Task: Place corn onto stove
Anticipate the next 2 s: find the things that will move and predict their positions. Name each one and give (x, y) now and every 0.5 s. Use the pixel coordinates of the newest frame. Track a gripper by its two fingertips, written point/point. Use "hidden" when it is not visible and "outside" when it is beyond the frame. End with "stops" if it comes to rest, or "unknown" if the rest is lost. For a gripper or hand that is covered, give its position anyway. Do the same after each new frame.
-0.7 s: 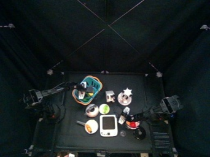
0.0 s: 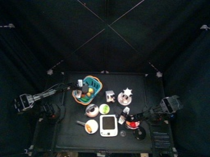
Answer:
yellow and green toy corn: (88, 90) (93, 100) (99, 109) (103, 117) (107, 122)
robot's left gripper: (89, 87)/(88, 94) (91, 94)/(91, 102) (98, 109)/(96, 117) (103, 115)/(102, 122) (107, 120)/(106, 126)

